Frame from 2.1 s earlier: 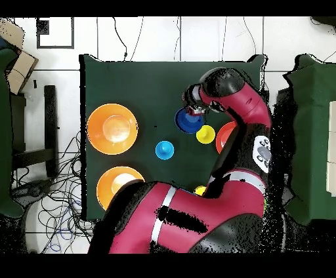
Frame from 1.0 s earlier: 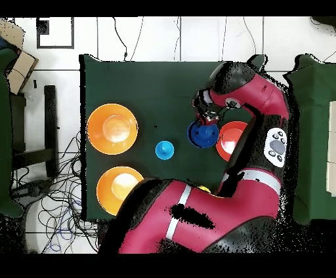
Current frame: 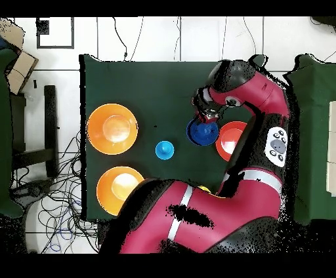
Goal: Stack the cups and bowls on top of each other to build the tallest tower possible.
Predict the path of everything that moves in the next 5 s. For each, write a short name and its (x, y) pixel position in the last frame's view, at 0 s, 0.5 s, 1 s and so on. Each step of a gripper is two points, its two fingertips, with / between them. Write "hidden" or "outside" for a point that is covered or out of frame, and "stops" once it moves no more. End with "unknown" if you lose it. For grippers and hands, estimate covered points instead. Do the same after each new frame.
dark blue bowl: (203, 132) (203, 129) (202, 127) (198, 127) (192, 132) (190, 135) (188, 138) (187, 139) (185, 140) (182, 138) (180, 138)
gripper: (196, 120)/(196, 120) (196, 117)/(196, 117) (196, 115)/(196, 115) (191, 116)/(191, 116) (185, 120)/(185, 120) (183, 123)/(183, 123) (181, 127)/(181, 127) (181, 128)/(181, 128) (178, 128)/(178, 128) (175, 127)/(175, 127) (173, 126)/(173, 126)

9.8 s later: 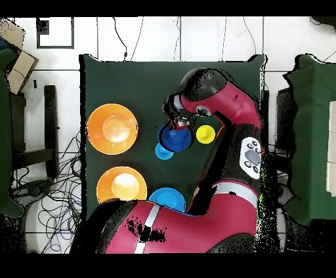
dark blue bowl: (175, 137) (173, 137) (172, 136) (172, 135) (171, 136) (170, 137) (169, 137) (169, 137) (168, 137) stops
gripper: (168, 125)/(168, 125) (166, 125)/(166, 125) (164, 124)/(164, 124) (166, 122)/(166, 122) (165, 124)/(165, 124) (164, 125)/(164, 125) (163, 125)/(163, 125) (162, 125)/(162, 125) (162, 125)/(162, 125) stops

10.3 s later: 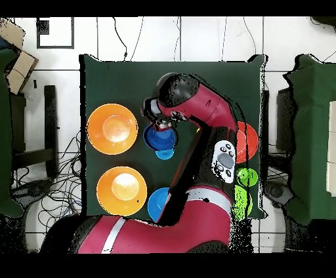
dark blue bowl: (160, 136) (160, 137) (161, 137) (161, 137) (161, 137) (162, 136) (163, 136) (163, 136) (163, 135) (166, 136) (168, 137)
gripper: (154, 124)/(154, 124) (154, 125)/(154, 125) (154, 125)/(154, 125) (155, 125)/(155, 125) (155, 125)/(155, 125) (156, 124)/(156, 124) (156, 124)/(156, 124) (156, 124)/(156, 124) (157, 123)/(157, 123) (160, 122)/(160, 122) (163, 125)/(163, 125)

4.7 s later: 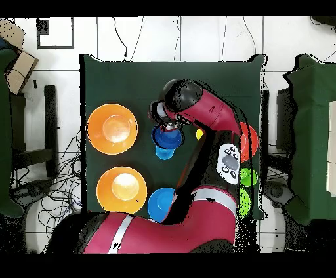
dark blue bowl: (167, 136) (169, 137) (169, 137) (168, 137) (168, 136) (168, 135) (166, 134) (165, 134) (165, 133) (164, 132) (160, 130)
gripper: (161, 124)/(161, 124) (163, 125)/(163, 125) (163, 125)/(163, 125) (162, 125)/(162, 125) (162, 123)/(162, 123) (163, 123)/(163, 123) (160, 122)/(160, 122) (158, 121)/(158, 121) (160, 121)/(160, 121) (159, 119)/(159, 119) (154, 117)/(154, 117)

